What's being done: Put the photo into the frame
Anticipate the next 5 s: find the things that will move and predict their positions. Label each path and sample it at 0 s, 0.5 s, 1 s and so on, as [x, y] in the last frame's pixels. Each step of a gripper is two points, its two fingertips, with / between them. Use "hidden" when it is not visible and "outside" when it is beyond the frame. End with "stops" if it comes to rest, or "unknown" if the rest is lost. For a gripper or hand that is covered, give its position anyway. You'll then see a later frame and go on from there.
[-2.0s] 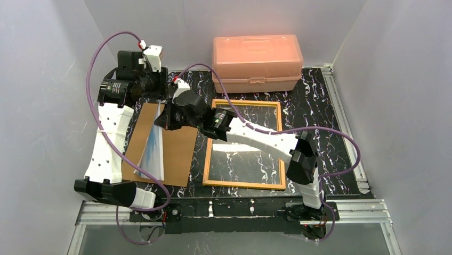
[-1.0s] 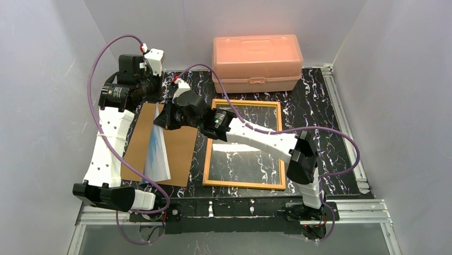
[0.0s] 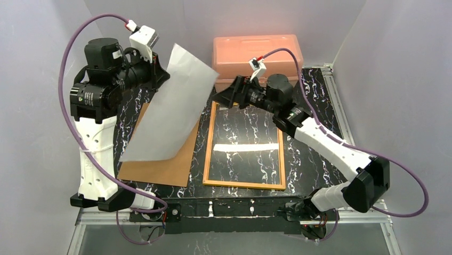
photo with white back: [172, 109] [182, 99] [192, 96] [195, 95] [200, 94] [208, 103] [231, 128] [241, 139] [241, 138] [240, 135] [239, 135]
robot's left gripper: [169, 76]/[169, 76] [175, 73]/[175, 73] [179, 69]/[179, 69] [175, 64]/[175, 64] [166, 61]/[166, 61] [155, 66]/[170, 68] [156, 105]/[173, 106] [157, 113]/[174, 116] stops
robot's right gripper: [211, 97]/[223, 96] [223, 111]/[230, 111] [226, 106]/[225, 103] [223, 105]/[220, 106] [231, 108]/[229, 107] [232, 106]/[232, 106] [247, 123]/[247, 123] [254, 128]/[254, 128] stops

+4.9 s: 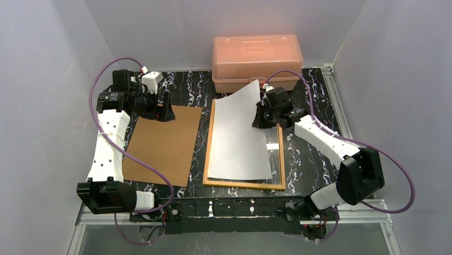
photo with white back: [239, 135] [240, 136] [241, 138] [243, 141] stops
robot's left gripper: [158, 115]/[174, 117] [158, 116]/[175, 118] [158, 116]/[175, 118] [157, 116]/[174, 119] [152, 116]/[171, 119] [123, 120]/[143, 119] [114, 135]/[122, 135] [112, 140]/[118, 140] [119, 144]/[123, 144] [130, 144]/[133, 144] [132, 144]/[133, 144]
robot's right gripper: [253, 124]/[253, 124] [252, 127]/[254, 127] [248, 130]/[260, 129] [257, 129]/[277, 127] [259, 127]/[279, 125] [199, 141]/[218, 135] [183, 146]/[201, 143] [184, 149]/[202, 147] [185, 144]/[203, 143] [182, 139]/[201, 140] [182, 134]/[200, 139]

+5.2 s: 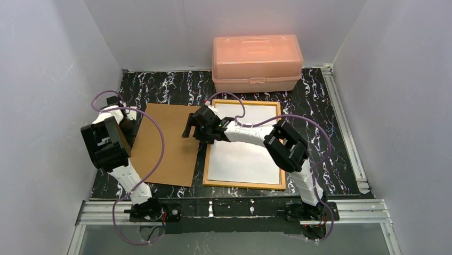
brown backing board: [166, 144] [167, 143] [174, 142] [183, 144] stops
robot's left gripper: [134, 144]/[134, 144] [136, 143]/[136, 143] [145, 142]/[145, 142] [153, 143]/[153, 143] stops
robot's right gripper: [183, 135]/[199, 141] [183, 132]/[199, 138] [192, 131]/[208, 138] [203, 133]/[218, 141] [204, 136]/[219, 144] [204, 136]/[220, 144] [205, 137]/[220, 144] [206, 139]/[222, 146] [207, 140]/[222, 147] [205, 142]/[220, 149] [204, 137]/[216, 144]

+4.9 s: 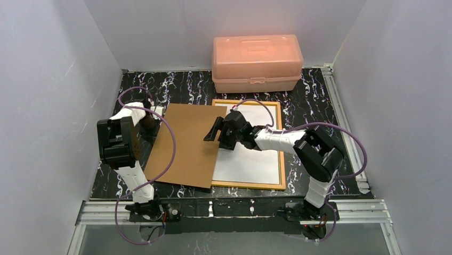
brown backing board: [185, 144] [183, 138] [176, 127] [167, 107] [172, 90] [172, 88] [167, 89] [164, 89] [165, 83] [185, 82] [185, 49]
robot's left gripper: [154, 143]/[154, 143] [154, 144]/[154, 144] [143, 91]/[162, 95] [154, 115]/[173, 130] [155, 113]/[172, 131] [151, 113]/[169, 132] [163, 116]/[175, 137] [165, 106]/[173, 120] [161, 104]/[164, 109] [163, 104]/[163, 104] [150, 85]/[150, 85]
robot's right gripper: [204, 139]/[217, 146] [203, 132]/[204, 132] [192, 120]/[192, 120] [173, 103]/[174, 103] [181, 92]/[181, 92] [189, 94]/[189, 94] [186, 90]/[186, 90] [184, 89]/[184, 89] [183, 85]/[183, 85] [184, 80]/[189, 90] [196, 82]/[203, 91]

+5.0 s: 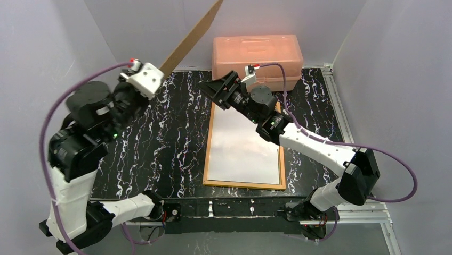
brown backing board: [185, 46] [191, 42] [206, 55] [210, 56] [206, 65] [226, 89] [241, 120] [244, 131] stops
robot's left gripper: [148, 84]/[148, 84] [139, 86]/[139, 86] [150, 92]/[150, 92] [145, 87]/[145, 87] [131, 76]/[161, 89] [158, 99]/[180, 116] [169, 114]/[188, 123] [179, 127]/[192, 134] [185, 131]/[194, 135] [189, 132]/[197, 135] [191, 132]/[196, 134]
robot's right gripper: [198, 84]/[205, 93] [215, 75]/[211, 73] [220, 73]/[211, 66] [230, 77]/[229, 76] [231, 83]/[231, 83] [241, 99]/[241, 99] [256, 119]/[256, 119] [258, 128]/[258, 129] [256, 129]/[256, 129] stops

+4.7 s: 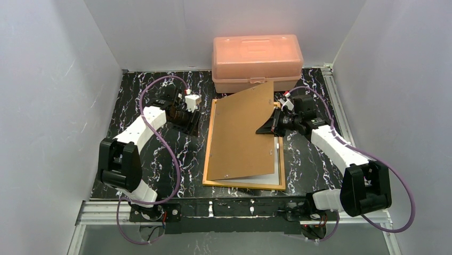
brown backing board: [243, 134] [243, 134] [242, 135] [242, 137] [242, 139] [243, 141] [243, 143] stops
robot's left gripper: [189, 132]/[197, 135] [192, 133]/[196, 134] [192, 134]/[197, 135] [194, 137]/[199, 138] [194, 138]/[198, 139] [194, 138]/[198, 139] [193, 138]/[198, 139] [193, 138]/[198, 140] [193, 140]/[198, 141] [191, 147]/[197, 150] [197, 144]/[203, 146]
robot's right gripper: [257, 132]/[257, 132] [257, 132]/[257, 132] [256, 134]/[256, 134] [256, 135]/[256, 135] [258, 137]/[263, 139] [260, 139]/[270, 141] [262, 141]/[275, 143] [265, 140]/[280, 142] [269, 135]/[284, 137] [273, 129]/[288, 135] [277, 126]/[292, 134]

